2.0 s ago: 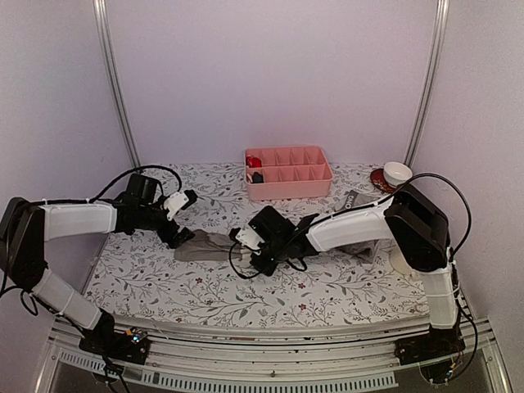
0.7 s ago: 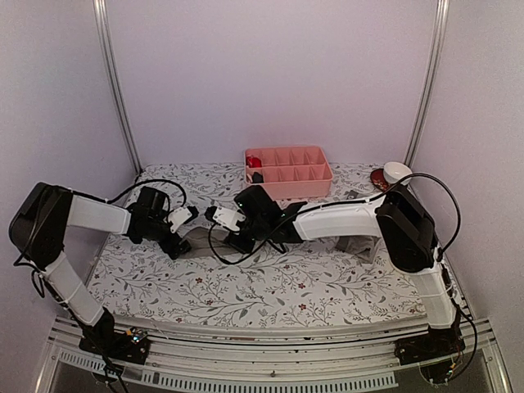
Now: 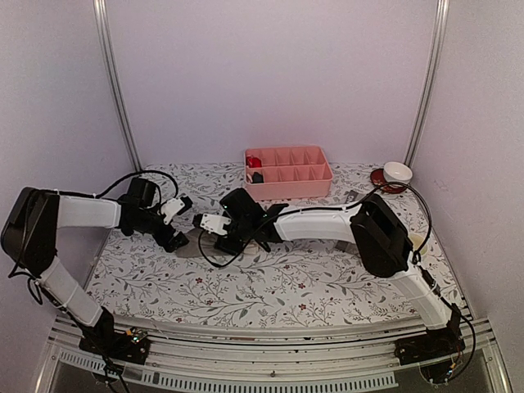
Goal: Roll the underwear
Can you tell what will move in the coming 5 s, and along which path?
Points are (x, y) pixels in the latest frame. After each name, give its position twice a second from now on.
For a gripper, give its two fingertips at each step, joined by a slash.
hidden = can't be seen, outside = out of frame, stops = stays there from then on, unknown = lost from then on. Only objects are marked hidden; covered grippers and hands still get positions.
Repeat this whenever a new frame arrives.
robot's left gripper: (171, 222)/(187, 242) (174, 222)/(190, 242) (173, 225)/(190, 244) (174, 224)/(191, 239) (173, 225)/(189, 240) (172, 226)/(189, 240) (173, 226)/(190, 239) (171, 219)/(188, 231) (166, 206)/(183, 220) (192, 208)/(206, 226) (207, 232)/(219, 251)
robot's right gripper: (216, 246)/(221, 226) (216, 241)/(220, 228) (220, 240)/(220, 240) (218, 250)/(219, 242) (215, 254)/(216, 241) (207, 232)/(213, 212) (214, 243)/(218, 224) (212, 249)/(215, 231) (215, 249)/(217, 231) (220, 229)/(227, 207) (248, 252)/(253, 231)

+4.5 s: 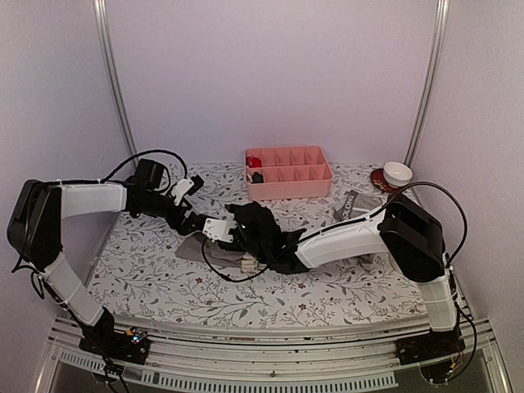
grey underwear with cream waistband: (215, 252) (215, 252) (215, 252) (215, 252) (215, 251) (234, 231) (234, 231) (242, 232) stops
robot's left gripper: (192, 208)/(206, 226) (207, 232)/(219, 251) (204, 235)/(217, 255) (187, 195)/(202, 214) (167, 204)/(185, 220) (167, 204)/(186, 219) (196, 216)/(209, 241) (206, 216)/(218, 241) (217, 238)/(224, 269) (208, 240)/(214, 271) (203, 233)/(209, 267)
robot's right gripper: (220, 229)/(227, 207) (248, 252)/(253, 231) (251, 257)/(255, 238) (244, 248)/(256, 214) (244, 272)/(252, 240) (260, 217)/(275, 193) (271, 243)/(288, 215) (275, 263)/(294, 234) (262, 278)/(267, 247) (249, 267)/(249, 246) (246, 256)/(246, 255)

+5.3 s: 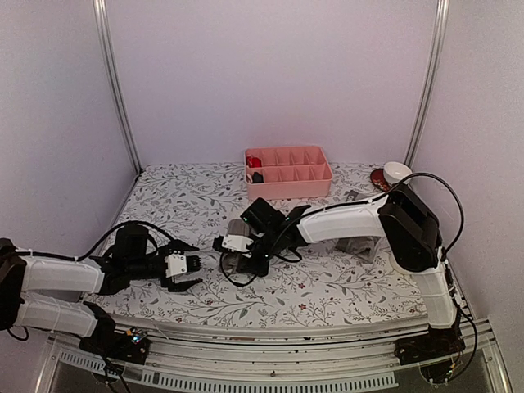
robot's left gripper: (199, 250)/(202, 280) (212, 264)/(211, 289) (215, 273)/(213, 291) (215, 270)/(214, 279) (217, 268)/(216, 276) (212, 260)/(211, 278) (223, 258)/(222, 274) (230, 268)/(227, 287) (237, 265)/(235, 278) (236, 273)/(236, 274) (234, 275)/(234, 275)
robot's right gripper: (238, 271)/(238, 271) (234, 282)/(234, 282) (238, 278)/(238, 278) (238, 278)/(238, 278) (238, 277)/(238, 277) (238, 277)/(238, 277) (239, 276)/(239, 276) (240, 275)/(240, 275) (240, 275)/(240, 275) (240, 275)/(241, 274) (254, 266)/(262, 252)

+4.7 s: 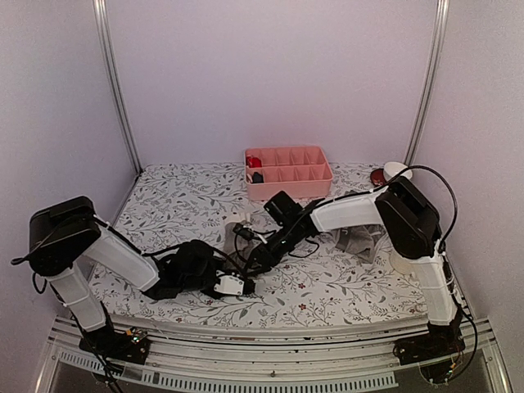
robot's left gripper: (236, 273)/(236, 274) (232, 274)/(232, 275) (231, 270)/(231, 271) (228, 265)/(228, 266) (228, 267)/(228, 267) (227, 263)/(228, 266) (212, 227)/(214, 251) (203, 261)/(203, 294) (222, 259)/(221, 279) (226, 261)/(224, 271) (229, 269)/(229, 270)
robot's right gripper: (244, 275)/(248, 271) (270, 268)/(281, 244) (254, 296)/(256, 268) (236, 280)/(234, 260) (237, 266)/(237, 257) (239, 262)/(239, 261) (234, 271)/(234, 270) (239, 263)/(239, 263) (239, 267)/(239, 266) (239, 268)/(239, 267) (244, 271)/(247, 264)

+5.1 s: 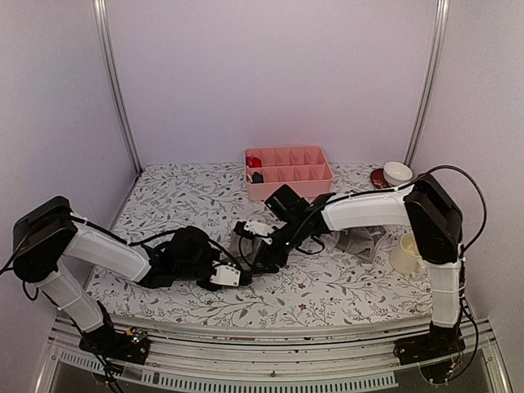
grey underwear with cream waistband: (245, 250) (244, 253) (241, 252) (237, 254) (233, 257) (230, 263) (231, 263) (231, 263) (231, 263) (235, 262) (235, 261)
robot's left gripper: (234, 268)/(234, 268) (230, 274)/(230, 275) (231, 275)/(231, 275) (229, 278)/(228, 279) (224, 263)/(221, 276) (203, 263)/(201, 289) (209, 273)/(207, 298) (224, 276)/(221, 291) (224, 282)/(224, 282) stops
robot's right gripper: (251, 273)/(257, 257) (263, 291)/(269, 262) (245, 298)/(243, 282) (244, 276)/(243, 266) (239, 278)/(239, 278) (237, 290)/(238, 289) (238, 287)/(238, 287) (238, 287)/(238, 287) (238, 287)/(239, 286) (256, 292)/(263, 274) (257, 311)/(259, 282)

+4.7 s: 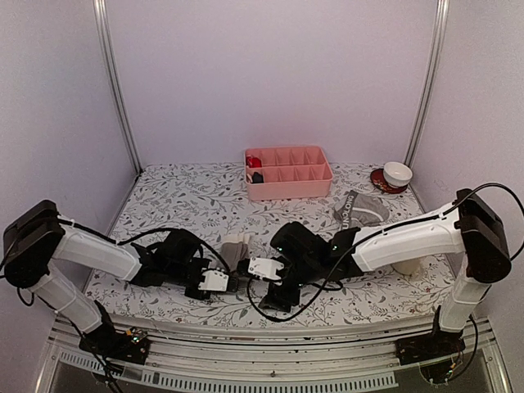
robot's left gripper: (224, 284)/(224, 285) (226, 282)/(226, 283) (225, 282)/(225, 283) (223, 281)/(223, 281) (223, 283)/(223, 284) (219, 271)/(217, 286) (200, 270)/(199, 291) (209, 281)/(207, 301) (218, 268)/(217, 286) (224, 267)/(223, 277) (226, 276)/(226, 277)
robot's right gripper: (260, 305)/(265, 280) (249, 310)/(247, 284) (240, 286)/(237, 260) (231, 285)/(226, 262) (230, 281)/(229, 275) (228, 282)/(228, 280) (229, 283)/(229, 281) (231, 277)/(231, 276) (234, 278)/(235, 277) (235, 278)/(235, 277) (236, 282)/(240, 275)

